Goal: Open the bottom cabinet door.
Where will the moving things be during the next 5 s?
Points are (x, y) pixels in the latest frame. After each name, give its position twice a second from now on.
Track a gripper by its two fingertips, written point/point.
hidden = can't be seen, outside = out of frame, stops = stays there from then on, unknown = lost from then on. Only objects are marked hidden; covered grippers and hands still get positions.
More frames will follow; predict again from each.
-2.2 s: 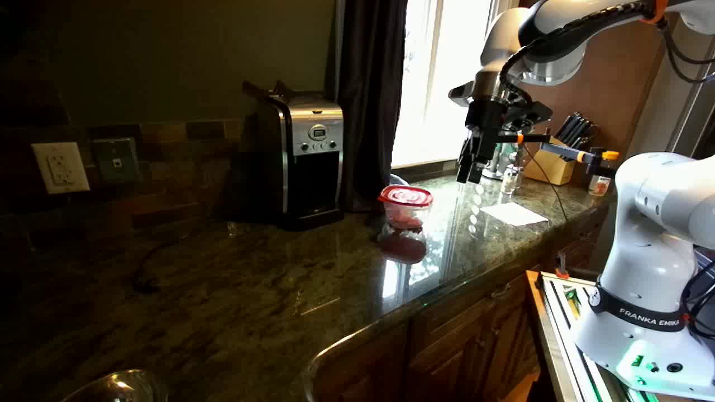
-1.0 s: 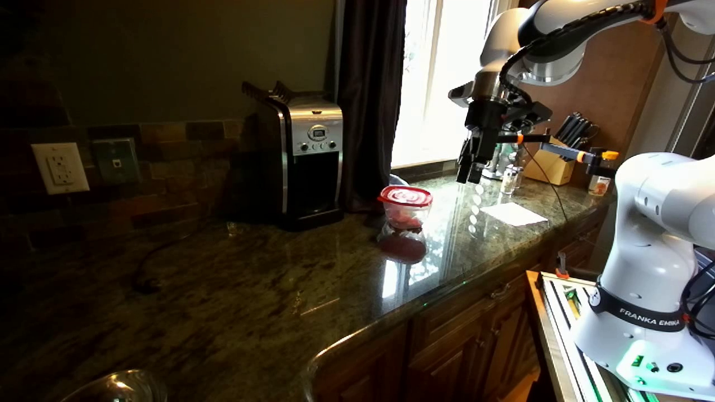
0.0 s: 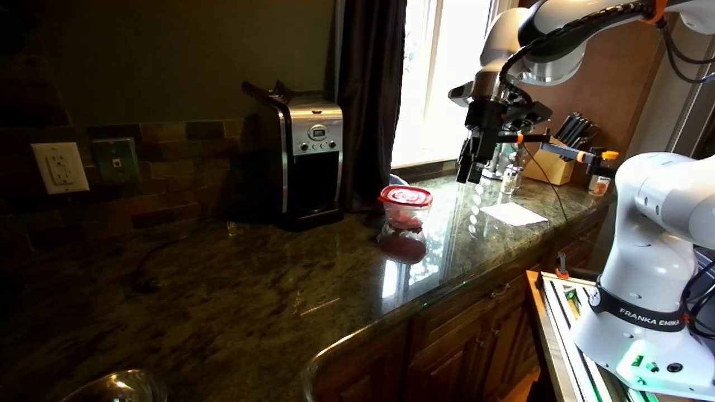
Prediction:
gripper: (461, 183)/(472, 184) (453, 177)/(463, 177) (460, 195)/(474, 199) (460, 198)/(476, 208) (458, 210)/(480, 220) (474, 277)/(524, 291) (473, 290)/(529, 306) (431, 347)/(481, 393) outside outside outside

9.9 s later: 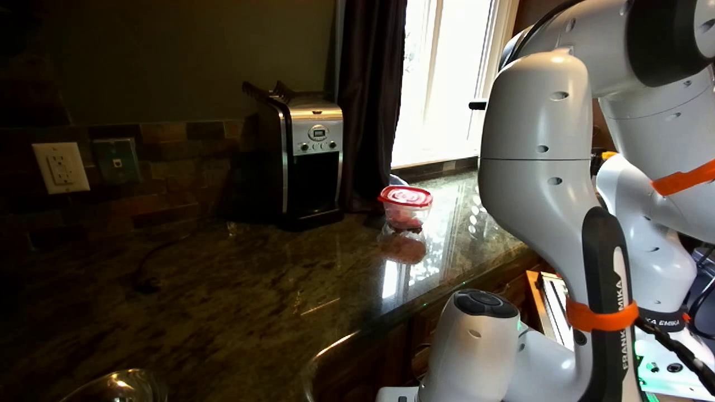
gripper: outside outside outside outside outside (410, 369)/outside (424, 353)/(420, 399) (430, 373)/outside outside outside (422, 397)/outside

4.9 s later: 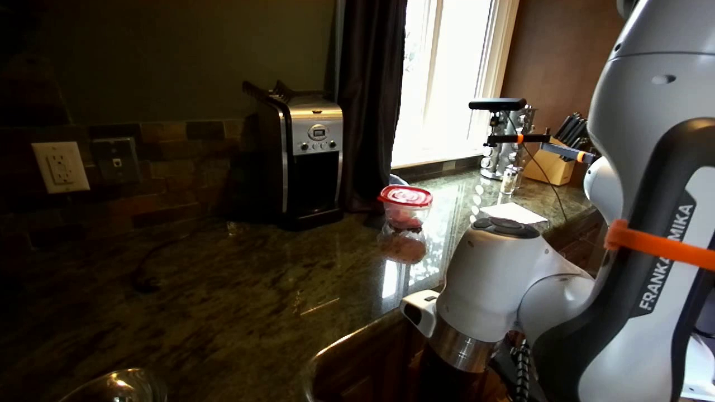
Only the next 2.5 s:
gripper: outside (420, 369)/outside (433, 366)/outside (425, 354)/outside (395, 311)/(380, 353) (375, 277)/(356, 313)

